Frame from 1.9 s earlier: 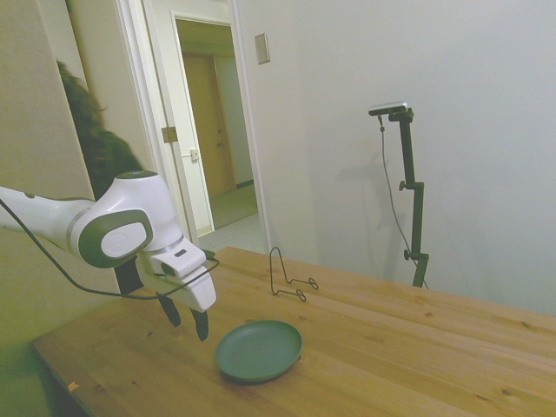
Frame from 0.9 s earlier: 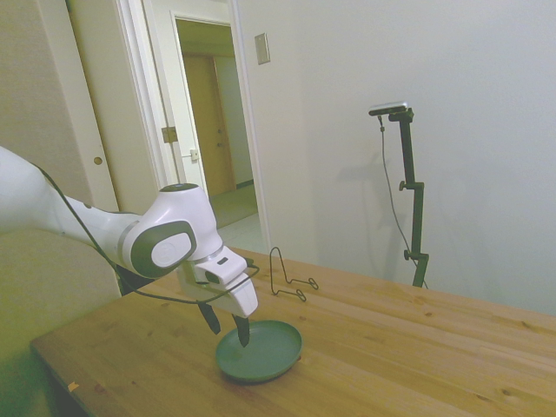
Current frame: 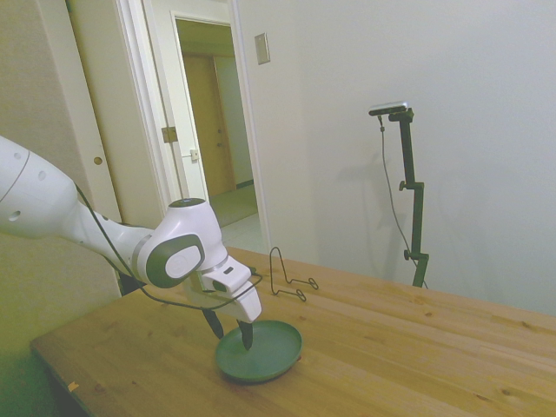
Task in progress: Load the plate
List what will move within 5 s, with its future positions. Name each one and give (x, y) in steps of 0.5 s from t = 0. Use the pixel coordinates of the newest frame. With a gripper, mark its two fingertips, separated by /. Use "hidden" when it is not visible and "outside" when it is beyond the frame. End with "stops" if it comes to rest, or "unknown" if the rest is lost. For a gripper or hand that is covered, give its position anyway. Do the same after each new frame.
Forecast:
green plate: (259, 351) (259, 351) (259, 351) (263, 353) (266, 354) (274, 350) (284, 327) (293, 290) (296, 265) (296, 255) (294, 247)
gripper: (247, 344)/(222, 334) (252, 341)/(226, 337) (251, 339)/(226, 339) (246, 341)/(230, 341) (243, 343)/(237, 343) (240, 338)/(239, 338) (251, 300)/(251, 300) (262, 261)/(262, 261) (268, 239)/(268, 239) (273, 225)/(273, 225) (269, 218)/(269, 218)

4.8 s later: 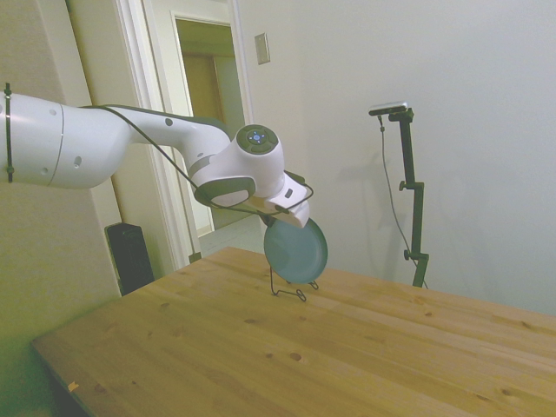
green plate: (295, 248) (293, 246) (291, 243) (290, 247) (291, 252) (290, 255) (288, 256) (286, 257) (285, 260) stops
gripper: (270, 224)/(270, 224) (268, 216)/(268, 216) (268, 219)/(268, 219) (268, 219)/(268, 219) (269, 227)/(269, 227) (270, 230)/(270, 230) (269, 232)/(269, 232) (266, 233)/(266, 233) (265, 235)/(265, 235) stops

